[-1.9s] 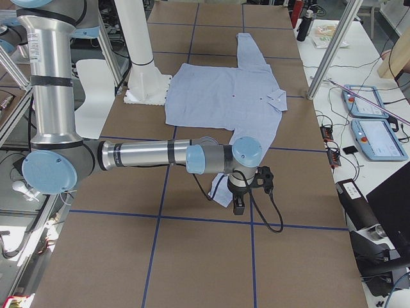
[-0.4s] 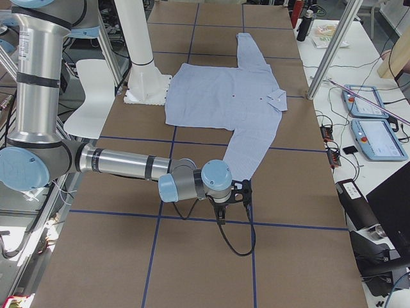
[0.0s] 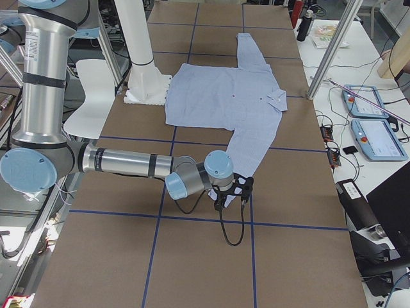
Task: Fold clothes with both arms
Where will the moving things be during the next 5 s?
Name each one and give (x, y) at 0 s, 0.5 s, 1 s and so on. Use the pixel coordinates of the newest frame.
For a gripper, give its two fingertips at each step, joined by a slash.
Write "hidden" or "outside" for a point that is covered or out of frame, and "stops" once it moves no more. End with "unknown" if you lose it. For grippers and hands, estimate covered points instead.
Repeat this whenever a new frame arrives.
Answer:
robot's right gripper: (229, 185)/(222, 205) (226, 178)/(216, 195) (223, 176)/(214, 191) (221, 179)/(212, 193) (220, 184)/(210, 198) (218, 185)/(208, 197) (216, 186)/(209, 195) (216, 188)/(209, 197) (214, 187)/(214, 188) (228, 160)/(228, 160) (247, 119)/(247, 120)

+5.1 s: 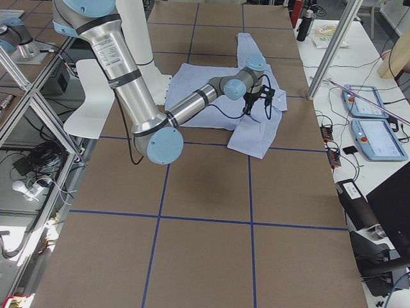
robot's left gripper: outside outside outside outside outside (240, 3)/(236, 8) (245, 15)/(243, 19) (240, 28)/(240, 32) (239, 31)/(239, 35) stops
robot's right gripper: (248, 114)/(248, 114) (255, 91)/(255, 91) (253, 78)/(253, 78) (251, 75)/(251, 76) (251, 72)/(249, 76) (251, 70)/(247, 82) (250, 84)/(245, 96) (252, 94)/(247, 107) (254, 96)/(248, 109) stops

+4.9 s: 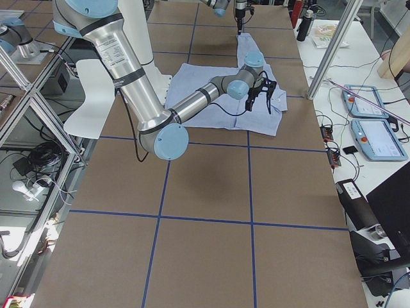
robot's left gripper: (239, 34)/(239, 35) (240, 35)/(240, 35) (248, 32)/(248, 32) (253, 47)/(253, 47) (247, 74)/(247, 74) (245, 88)/(245, 88) (240, 96)/(240, 96) (236, 100)/(236, 100) (233, 101)/(234, 104) (233, 90)/(235, 92) (234, 61)/(233, 63)
robot's right gripper: (256, 97)/(250, 111) (256, 98)/(250, 112) (256, 101)/(250, 114) (256, 108)/(250, 122) (254, 122)/(249, 137) (254, 131)/(249, 147) (254, 132)/(249, 148) (253, 132)/(249, 148) (253, 130)/(248, 146) (245, 116)/(239, 131) (222, 100)/(211, 111)

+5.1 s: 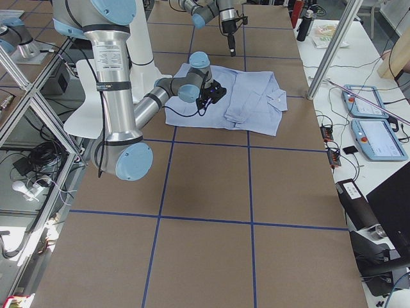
robot's left gripper: (234, 57)/(233, 58) (233, 43)/(231, 44) (232, 39)/(230, 40) (232, 37)/(230, 38) (232, 37)/(230, 37) (232, 36)/(229, 37) (231, 36)/(229, 36) (228, 37)/(227, 38) (209, 44)/(210, 46) (191, 54)/(192, 57) (187, 58)/(188, 62)
robot's right gripper: (217, 99)/(206, 110) (196, 105)/(184, 115) (183, 112)/(173, 119) (176, 115)/(165, 122) (173, 118)/(163, 125) (170, 119)/(162, 125) (168, 121)/(164, 123) (166, 120)/(166, 120) (168, 117)/(168, 117) stops

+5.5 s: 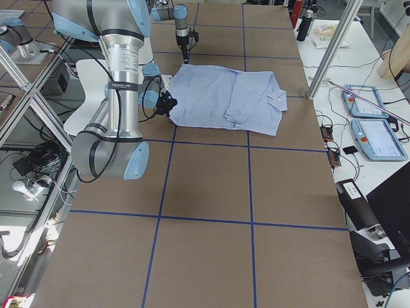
light blue long-sleeved shirt: (226, 99) (226, 99) (226, 99) (224, 97) (222, 96) (220, 94) (227, 94) (235, 95) (241, 96) (243, 96) (246, 97)
robot's left gripper: (185, 60)/(186, 65) (184, 63)/(184, 67) (184, 65)/(184, 67) (183, 62)/(183, 62) (179, 51)/(179, 51) (177, 48)/(177, 48) (192, 50)/(192, 50) (211, 44)/(211, 44) (228, 43)/(228, 43) (245, 50)/(245, 50) (256, 59)/(256, 59)
robot's right gripper: (168, 117)/(168, 117) (169, 116)/(169, 117) (169, 116)/(169, 116) (169, 115)/(169, 115) (169, 113)/(169, 113) (172, 111)/(172, 111) (189, 104)/(189, 104) (208, 94)/(208, 94) (228, 98)/(228, 98) (247, 105)/(247, 105) (260, 114)/(260, 114)

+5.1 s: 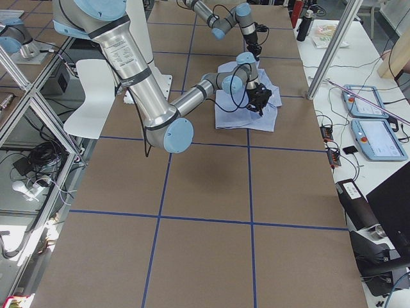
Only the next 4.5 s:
robot's left gripper: (258, 61)/(258, 61) (261, 67)/(261, 67) (262, 68)/(262, 68) (265, 64)/(267, 64) (269, 53)/(272, 53) (268, 51)/(271, 50) stops
robot's right gripper: (261, 115)/(261, 115) (263, 121)/(263, 122) (267, 125)/(266, 126) (274, 116)/(263, 124) (254, 109)/(242, 119) (229, 114)/(216, 123) (225, 119)/(213, 127) (225, 122)/(215, 129) stops

